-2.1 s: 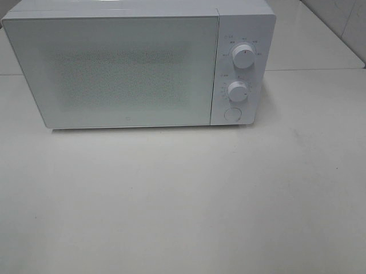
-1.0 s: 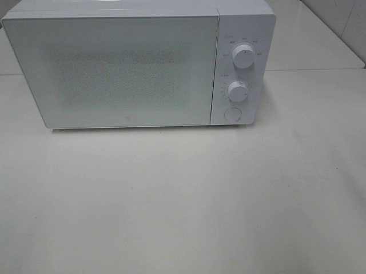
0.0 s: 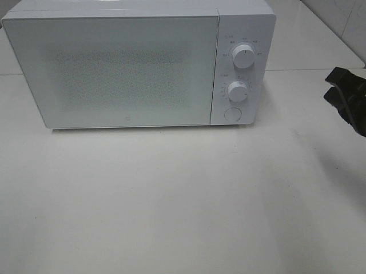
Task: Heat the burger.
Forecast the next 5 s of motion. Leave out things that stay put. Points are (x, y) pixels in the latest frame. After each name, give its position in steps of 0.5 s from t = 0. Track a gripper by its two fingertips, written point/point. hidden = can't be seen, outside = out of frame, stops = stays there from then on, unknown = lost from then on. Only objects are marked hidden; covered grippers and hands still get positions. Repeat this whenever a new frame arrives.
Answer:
white microwave door: (120, 74) (120, 74) (120, 74) (120, 74) (120, 74) (120, 74) (120, 74) (120, 74) (120, 74) (119, 75) (112, 90)
right gripper: (328, 93)/(325, 98) (312, 104)/(311, 108) (296, 111)/(296, 116) (281, 120)/(281, 124) (261, 120)/(262, 125) (241, 117)/(241, 121) (236, 114)/(236, 119) (231, 112)/(231, 116) stops

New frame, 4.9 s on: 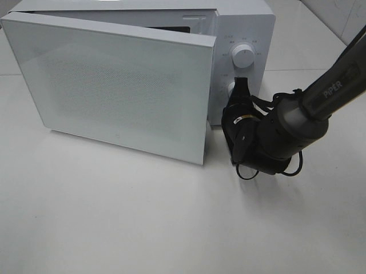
white microwave door: (116, 87) (83, 110) (64, 122) (59, 123) stops
right gripper: (231, 111)/(231, 116) (231, 111)/(231, 116) (229, 111)/(229, 116) (222, 122)/(223, 126) (225, 137)/(224, 140) (242, 147)/(239, 151) (269, 156)/(266, 160) (265, 156)/(263, 160) (253, 131)/(250, 139) (209, 104)/(206, 115) (172, 93)/(169, 109)

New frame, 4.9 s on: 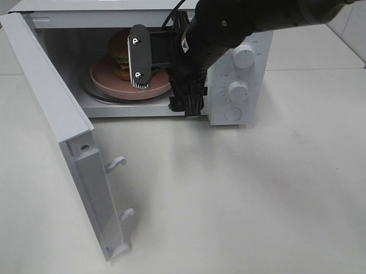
pink plate: (136, 75) (136, 75) (136, 75) (136, 75) (136, 76) (136, 76) (138, 79) (140, 83) (139, 87) (137, 88) (142, 93)
burger: (133, 55) (133, 55) (133, 55) (134, 55) (135, 55) (136, 55) (137, 58) (138, 62) (135, 65) (131, 66) (134, 69)
right gripper: (174, 93)/(172, 108) (164, 91)/(161, 111) (154, 87)/(150, 112) (151, 89)/(148, 107) (148, 90)/(147, 103) (145, 92)/(145, 98) (148, 95)/(148, 100) (151, 98)/(151, 102) (154, 101)/(153, 106) (158, 103)/(157, 108) (169, 106)/(168, 111)

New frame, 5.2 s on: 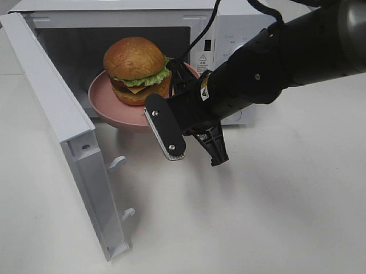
pink plate: (146, 95) (164, 100) (202, 108) (261, 137) (328, 133) (360, 127) (365, 119) hidden hidden hidden hidden
burger: (137, 71) (155, 73) (196, 76) (253, 103) (324, 95) (359, 94) hidden hidden hidden hidden hidden
right gripper: (174, 108)/(174, 113) (197, 112)/(197, 117) (244, 127)/(243, 132) (290, 178)/(294, 193) (355, 180)/(359, 198) outside outside outside outside (365, 182)/(365, 194) (365, 191)/(365, 201)

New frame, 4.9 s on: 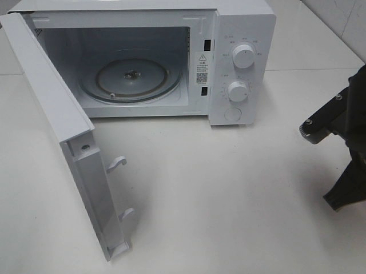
right gripper: (365, 191)/(365, 201) (364, 194)/(365, 204) (362, 196)/(361, 210) (364, 188)/(351, 206) (357, 170)/(345, 172) outside outside outside outside outside outside

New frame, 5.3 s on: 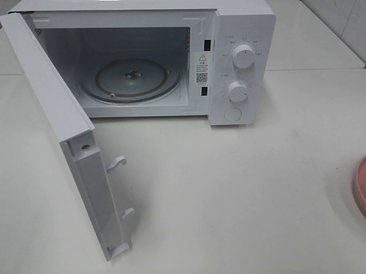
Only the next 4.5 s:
white microwave door: (59, 123) (59, 123) (59, 123) (59, 123) (59, 123) (59, 123) (83, 112) (109, 96) (119, 79) (120, 75)
left gripper: outside outside outside outside outside outside outside (44, 82)/(47, 86) (85, 80)/(88, 84) (131, 78)/(134, 81)

